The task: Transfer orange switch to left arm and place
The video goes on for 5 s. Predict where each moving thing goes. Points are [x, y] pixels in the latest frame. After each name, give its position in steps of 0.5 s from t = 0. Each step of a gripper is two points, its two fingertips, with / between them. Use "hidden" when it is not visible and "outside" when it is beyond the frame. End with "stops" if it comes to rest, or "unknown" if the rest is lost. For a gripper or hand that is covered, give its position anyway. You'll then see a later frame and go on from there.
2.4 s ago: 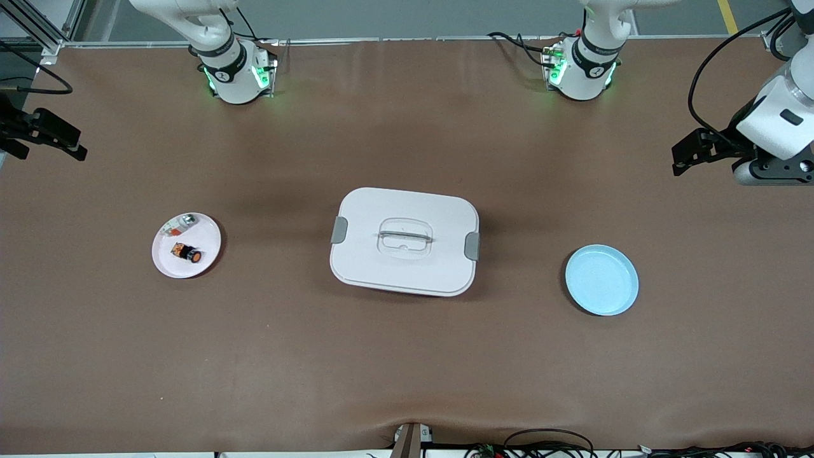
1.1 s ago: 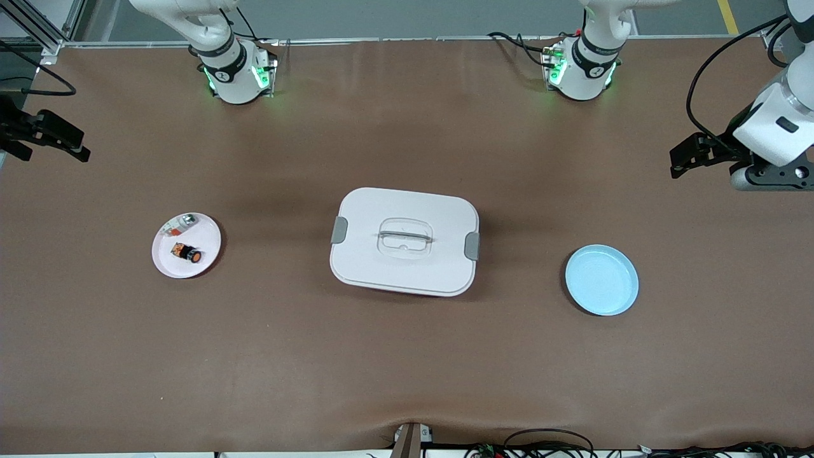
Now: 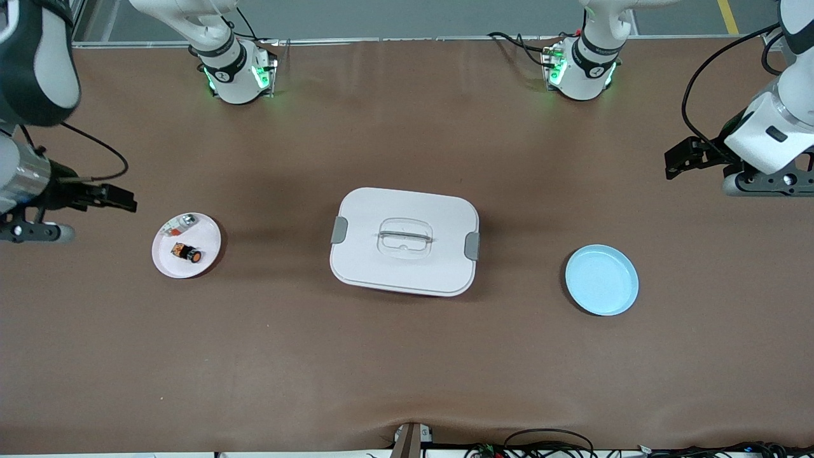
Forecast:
orange and black switch: [187, 253] [187, 253] [187, 253] [187, 253] [187, 253] [187, 253] [187, 253] [188, 252] [195, 233] [202, 214] [245, 189]
robot's left gripper: [669, 175]/[722, 176] [667, 177]/[719, 178] [663, 181]/[716, 183] [659, 189]/[710, 191] [656, 194]/[707, 196] [655, 195]/[706, 197] [654, 195]/[704, 197] [650, 195]/[700, 197] [642, 206]/[692, 208] [631, 211]/[677, 215] [598, 216]/[637, 222]
robot's right gripper: [88, 206]/[133, 207] [118, 231]/[155, 236] [144, 234]/[174, 246] [158, 242]/[187, 253] [165, 245]/[194, 256] [170, 248]/[198, 260] [176, 250]/[197, 259] [176, 249]/[197, 258] [162, 240]/[186, 247] [174, 211]/[199, 221] [230, 181]/[254, 198]

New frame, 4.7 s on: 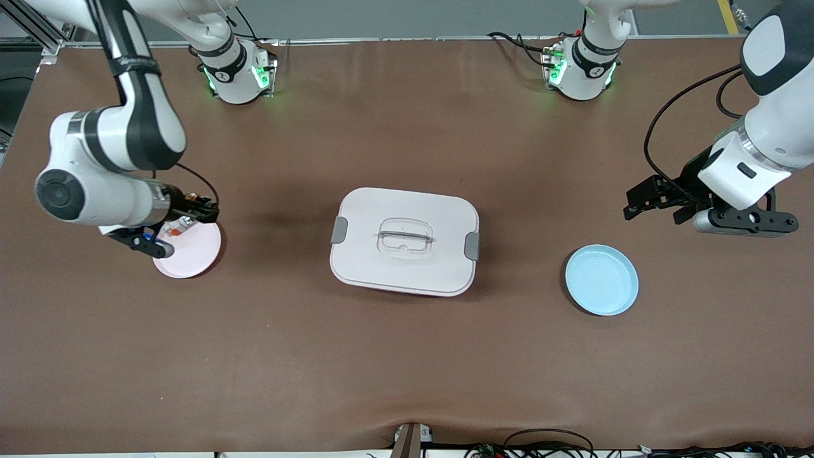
orange and black switch: [205, 207] [268, 178] [340, 154] [399, 151] [445, 149] [457, 148] [466, 148] [466, 148] [465, 150] [464, 154] [488, 179]
robot's left gripper: [626, 216]/[672, 220] [574, 212]/[612, 221] [511, 200]/[549, 206] [482, 177]/[517, 182] [479, 154]/[512, 159] [483, 141]/[512, 147] [479, 145]/[503, 155] [464, 152]/[487, 162] [455, 155]/[470, 161] [456, 160]/[467, 165] [473, 179]/[485, 184]
robot's right gripper: [190, 199]/[216, 211] [258, 172]/[282, 191] [335, 146]/[355, 170] [402, 144]/[417, 170] [453, 144]/[463, 171] [466, 144]/[475, 173] [466, 144]/[475, 173] [466, 144]/[475, 173] [466, 145]/[474, 174] [466, 150]/[474, 179] [464, 143]/[475, 182]

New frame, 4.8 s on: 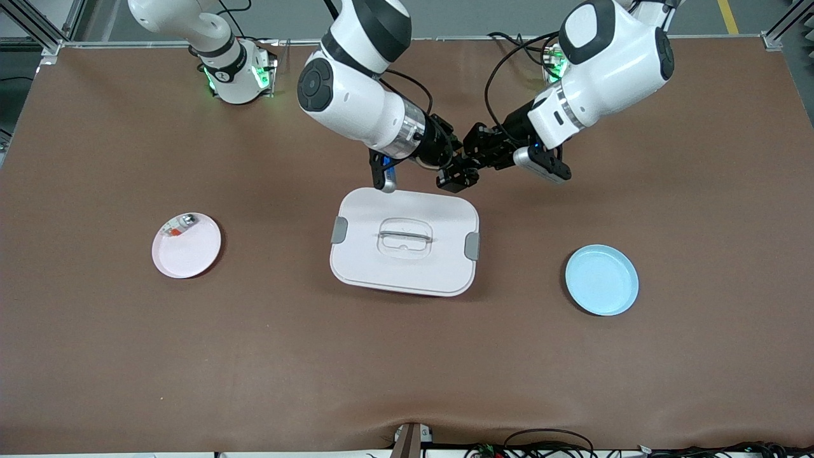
orange and black switch: [463, 156] [514, 203] [579, 238] [612, 254] [619, 267] [615, 279] [607, 280] [600, 281] stops
robot's left gripper: [455, 163]/[467, 169] [498, 198]/[510, 204] [572, 235]/[586, 241] [606, 248]/[619, 257] [619, 260]/[628, 271] [616, 275]/[621, 287] [610, 276]/[613, 288] [601, 276]/[602, 289] [610, 273]/[619, 306] [619, 278]/[652, 307] [642, 280]/[686, 292]
robot's right gripper: [466, 152]/[473, 182] [464, 143]/[475, 182] [458, 133]/[476, 168] [414, 116]/[443, 141] [331, 128]/[366, 143] [204, 158]/[243, 162] [116, 167]/[158, 169] [83, 152]/[130, 155] [61, 142]/[110, 144] [52, 149]/[103, 151] [47, 149]/[98, 150]

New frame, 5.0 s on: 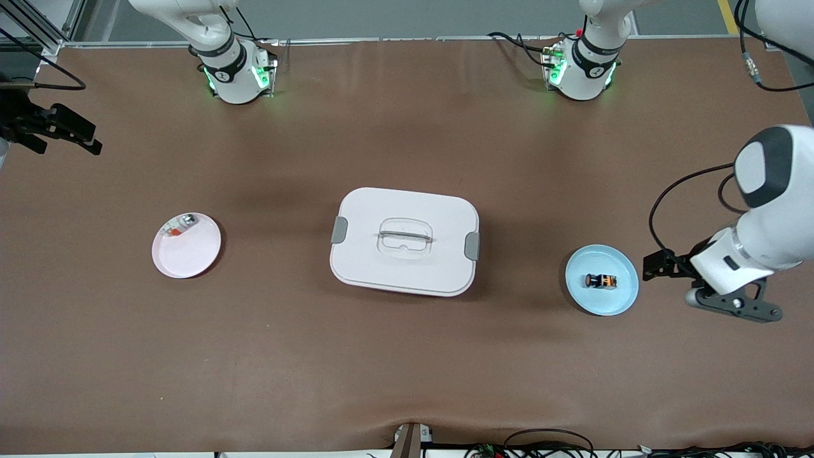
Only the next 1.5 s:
robot's left gripper: [644, 278]/[689, 289] [673, 242]/[724, 246] [716, 209]/[772, 209] [702, 164]/[759, 165]

